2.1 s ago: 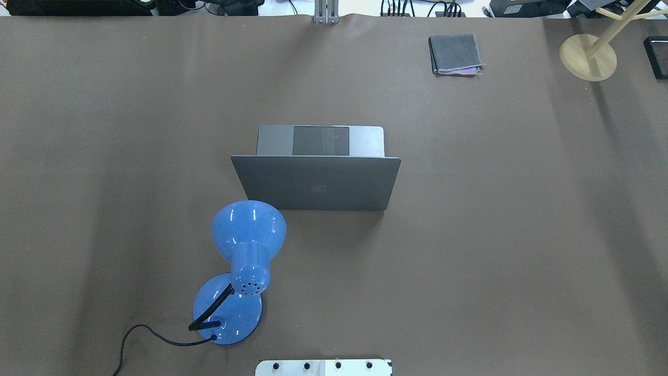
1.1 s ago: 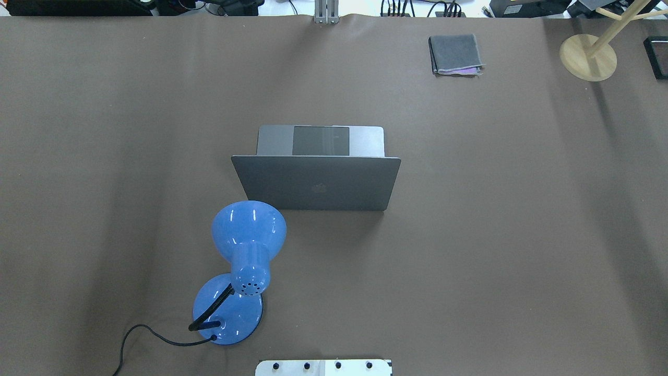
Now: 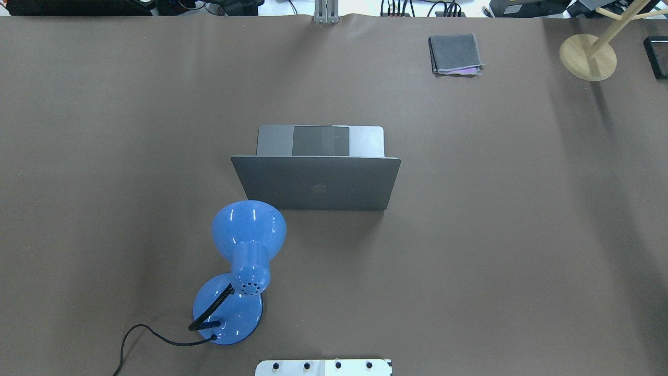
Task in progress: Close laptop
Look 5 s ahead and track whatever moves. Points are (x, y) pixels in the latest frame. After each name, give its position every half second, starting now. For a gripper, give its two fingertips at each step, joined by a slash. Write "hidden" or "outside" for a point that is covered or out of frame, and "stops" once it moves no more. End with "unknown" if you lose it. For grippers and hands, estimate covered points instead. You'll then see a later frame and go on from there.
robot's left gripper: outside (46, 84)/(70, 92) (139, 132)/(164, 134) (193, 169)/(213, 168) (216, 181)/(216, 181) (233, 183)/(233, 183) (246, 186)/(246, 186) (251, 181)/(251, 181) (253, 176)/(253, 176) (262, 169)/(262, 169) (262, 159)/(262, 159)
robot's right gripper: outside (633, 152)/(666, 154) (560, 180)/(600, 188) (502, 198)/(536, 208) (456, 209)/(458, 209) (410, 212)/(410, 212) (384, 200)/(384, 200) (370, 180)/(370, 180) (370, 171)/(370, 171) (371, 159)/(371, 159) (372, 140)/(372, 140)

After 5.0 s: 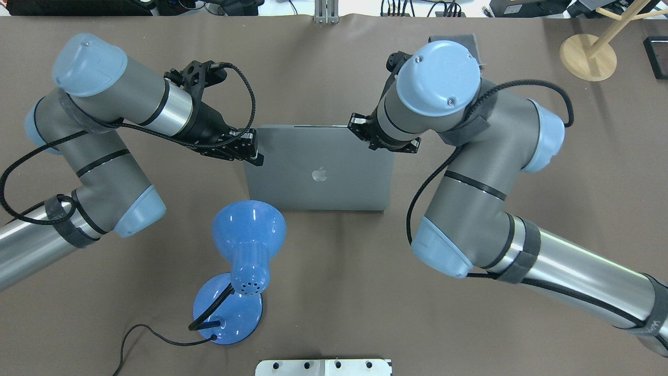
robot's left gripper: (262, 160)/(262, 160) (268, 146)/(268, 146) (270, 129)/(270, 129) (264, 120)/(264, 120) (263, 119)/(263, 119) (261, 124)/(261, 124) (262, 132)/(262, 132) (264, 135)/(264, 135) (263, 128)/(266, 128) (200, 109)/(227, 112) (79, 89)/(116, 104)
robot's right gripper: (373, 142)/(373, 142) (369, 128)/(369, 128) (373, 126)/(373, 126) (372, 125)/(372, 125) (369, 125)/(369, 125) (370, 129)/(370, 129) (370, 136)/(370, 136) (370, 138)/(370, 138) (383, 121)/(384, 121) (438, 118)/(461, 123) (543, 138)/(585, 137)

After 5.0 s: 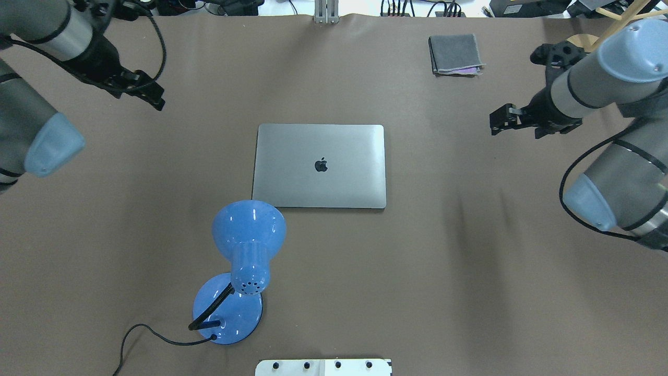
robot's left gripper: (90, 91)/(127, 105) outside outside outside outside outside outside outside outside stops
robot's right gripper: (531, 137)/(572, 137) outside outside outside outside outside outside stops

